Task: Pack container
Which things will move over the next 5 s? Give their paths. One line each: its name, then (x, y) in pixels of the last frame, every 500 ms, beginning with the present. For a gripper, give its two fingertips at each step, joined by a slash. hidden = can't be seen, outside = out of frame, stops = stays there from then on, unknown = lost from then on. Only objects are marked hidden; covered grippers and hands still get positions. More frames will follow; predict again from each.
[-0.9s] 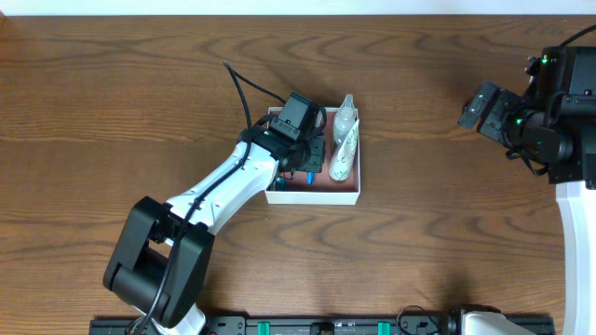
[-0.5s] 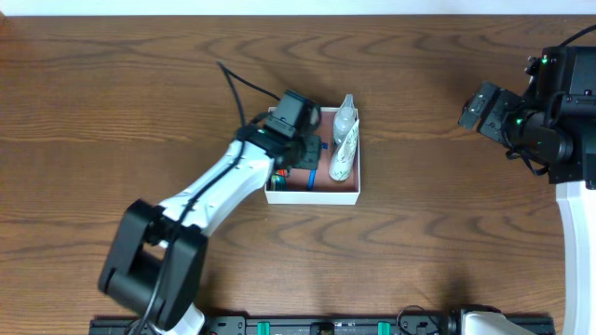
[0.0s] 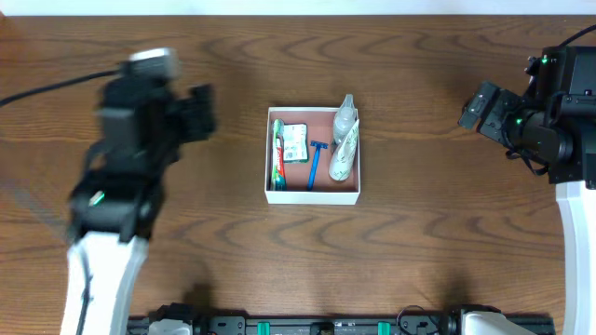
robot's left gripper: (173, 88)/(209, 84) (117, 130)/(174, 118) (120, 131)/(176, 119) (121, 131)/(176, 120) (121, 131)/(176, 120) (121, 131)/(176, 120) (121, 131)/(176, 120) (121, 131)/(176, 120) (122, 176)/(178, 166) (165, 220)/(211, 215) (169, 221)/(214, 217)
robot's right gripper: (467, 104)/(516, 130) (467, 104)/(516, 130) (467, 104)/(516, 130) (487, 119)/(553, 121) (455, 203)/(510, 201) (446, 212)/(498, 212) stops

